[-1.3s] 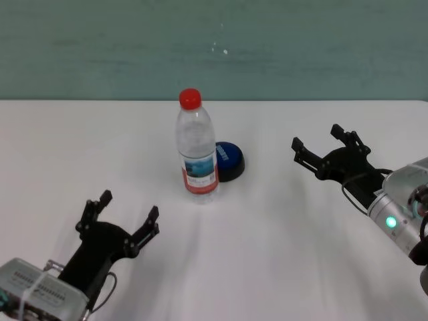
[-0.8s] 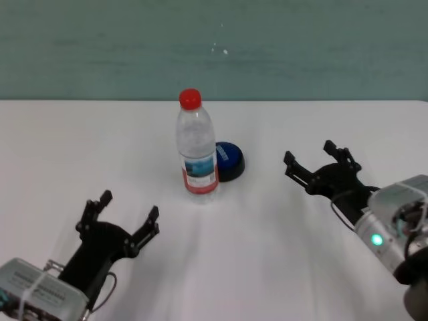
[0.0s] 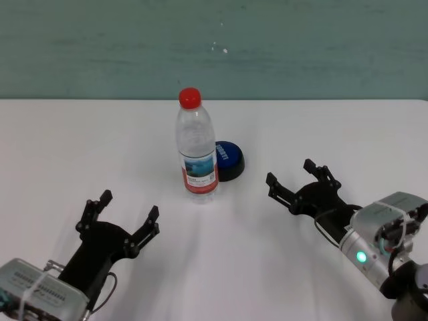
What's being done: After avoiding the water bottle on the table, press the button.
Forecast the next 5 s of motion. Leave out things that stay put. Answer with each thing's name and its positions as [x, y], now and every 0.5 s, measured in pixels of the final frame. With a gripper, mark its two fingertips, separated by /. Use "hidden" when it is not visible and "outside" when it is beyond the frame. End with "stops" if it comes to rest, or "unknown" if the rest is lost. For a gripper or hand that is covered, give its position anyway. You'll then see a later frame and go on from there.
robot's right gripper: [268, 171]/[304, 158] [267, 176]/[304, 162] [270, 185]/[306, 171] [270, 192]/[305, 178] stops

